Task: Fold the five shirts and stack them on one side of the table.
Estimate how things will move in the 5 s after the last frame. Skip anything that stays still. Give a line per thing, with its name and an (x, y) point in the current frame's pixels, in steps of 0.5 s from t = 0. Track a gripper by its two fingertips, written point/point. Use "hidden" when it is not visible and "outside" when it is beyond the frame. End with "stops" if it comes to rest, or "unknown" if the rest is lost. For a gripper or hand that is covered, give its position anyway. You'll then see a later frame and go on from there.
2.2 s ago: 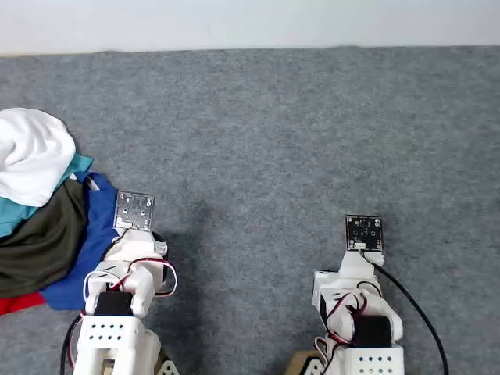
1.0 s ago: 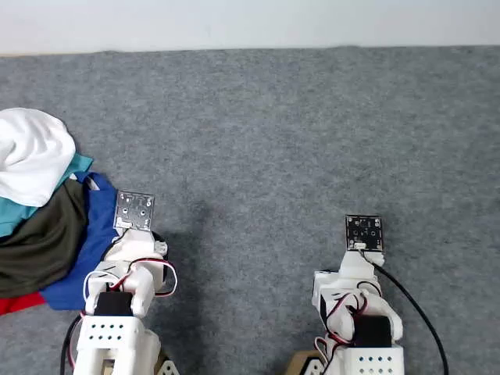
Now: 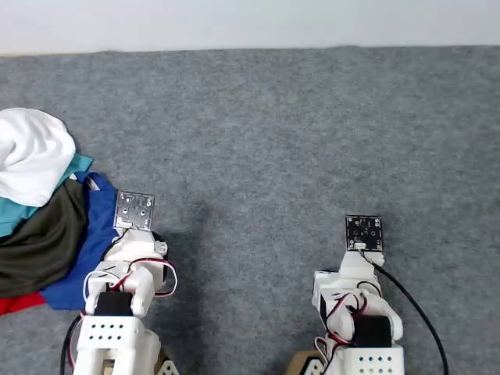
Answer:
left gripper: (152, 244)/(144, 242) (155, 244)/(147, 243) (157, 234)/(148, 232) (148, 222)/(134, 219) (132, 213)/(112, 209) (116, 205)/(90, 199) (110, 223)/(82, 214) (107, 248)/(77, 236) (104, 273)/(71, 257) (94, 274)/(72, 263) (82, 268)/(75, 264)

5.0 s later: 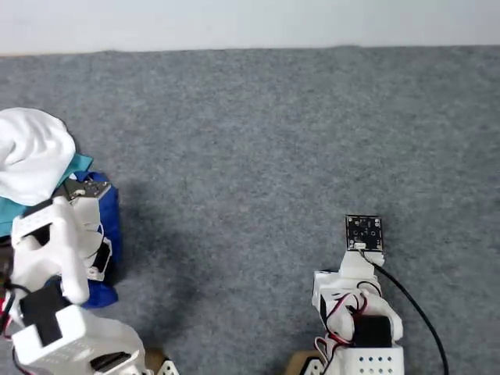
olive green shirt: (35, 242) (38, 234) (40, 232) (41, 234) (41, 234) (41, 234) (41, 234) (41, 234) (41, 234) (41, 227) (41, 220)
royal blue shirt: (82, 247) (83, 239) (87, 240) (87, 241) (87, 241) (87, 241) (87, 241) (87, 241) (87, 241) (85, 233) (82, 226)
left gripper: (82, 268)/(75, 264) (74, 226)/(66, 222) (74, 194)/(65, 190) (90, 214)/(70, 208) (82, 242)/(64, 237) (39, 247)/(23, 244) (45, 250)/(26, 245) (65, 253)/(43, 245) (55, 250)/(39, 245) (55, 238)/(43, 233) (55, 225)/(48, 222)

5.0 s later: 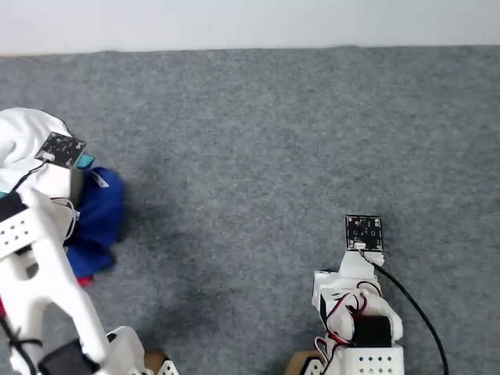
olive green shirt: (41, 220) (42, 206) (54, 238) (59, 245) (57, 242) (56, 240) (56, 241) (57, 227) (70, 202) (108, 187) (172, 163)
royal blue shirt: (82, 226) (75, 228) (93, 258) (99, 266) (96, 261) (95, 262) (100, 271) (98, 271) (94, 271) (88, 271) (83, 271)
white shirt: (30, 153) (30, 153) (39, 164) (40, 166) stops
teal shirt: (31, 194) (31, 195) (35, 218) (35, 222) (35, 221) (34, 220) (34, 220) (34, 220) hidden hidden (34, 235)
left gripper: (55, 225)/(48, 222) (53, 218)/(45, 215) (66, 249)/(56, 245) (76, 264)/(61, 258) (62, 253)/(54, 250) (57, 246)/(44, 239) (58, 247)/(43, 237) (40, 211)/(31, 208) (41, 159)/(31, 155) (87, 104)/(77, 101) (179, 65)/(169, 60)

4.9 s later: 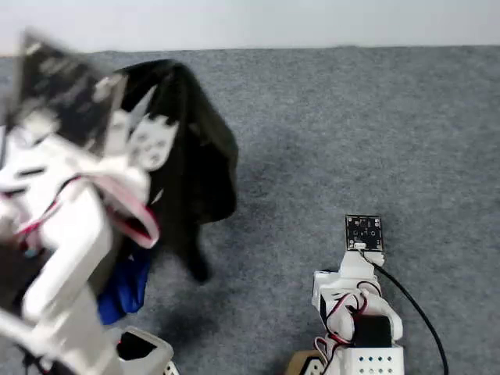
olive green shirt: (159, 170) (224, 134) (267, 142) (267, 203) (266, 218) stops
royal blue shirt: (84, 271) (81, 271) (81, 271) (81, 271) (81, 271) (81, 271) (81, 271) (84, 267) (48, 251) (33, 273) (28, 280)
left gripper: (166, 75)/(155, 71) (233, 23)/(223, 18) (248, 17)/(239, 11) (250, 161)/(237, 148) (218, 190)/(193, 167) (157, 220)/(128, 199) (112, 286)/(81, 263) (97, 277)/(90, 272) (6, 251)/(0, 246) outside outside

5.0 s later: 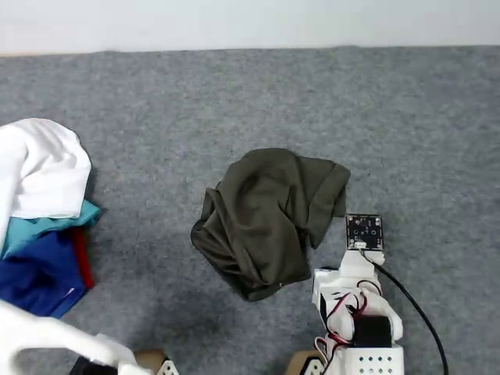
olive green shirt: (266, 218) (266, 218) (266, 218) (266, 218) (266, 218) (266, 218) (266, 218) (266, 218) (264, 211) (235, 198) (210, 196)
left gripper: outside outside (72, 224)/(52, 222) (167, 237)/(145, 223) (212, 248)/(194, 230) (257, 276)/(245, 252) (258, 278)/(250, 262) (259, 280)/(256, 272) (227, 210)/(222, 203) (141, 168)/(135, 163) (89, 168)/(82, 165)
right gripper: (344, 271)/(352, 271) (343, 231)/(352, 230) (338, 235)/(346, 234) (321, 234)/(329, 230) (325, 242)/(333, 238) (354, 241)/(362, 239) (363, 243)/(371, 240) (373, 244)/(381, 241) (373, 244)/(381, 241) (368, 242)/(376, 239) (341, 238)/(350, 233)

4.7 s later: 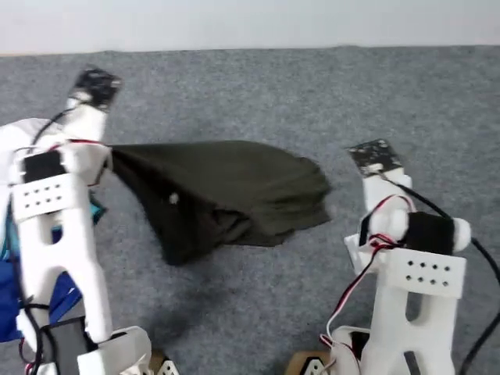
olive green shirt: (223, 192) (202, 198) (200, 198) (200, 198) (200, 198) (199, 198) (199, 198) (209, 198) (220, 198) (230, 196) (238, 197)
left gripper: (107, 152)/(100, 148) (77, 179)/(70, 176) (80, 180)/(68, 176) (81, 181)/(67, 177) (82, 182)/(68, 177) (86, 185)/(69, 179) (92, 191)/(71, 182) (108, 186)/(87, 175) (124, 180)/(103, 167) (132, 197)/(110, 181) (152, 216)/(132, 198)
right gripper: (366, 241)/(374, 237) (323, 237)/(334, 230) (298, 222)/(315, 210) (286, 218)/(306, 206) (289, 217)/(301, 211) (292, 203)/(300, 198) (294, 181)/(301, 176) (318, 174)/(325, 169) (345, 172)/(352, 167) (360, 172)/(367, 167) (367, 176)/(374, 171)

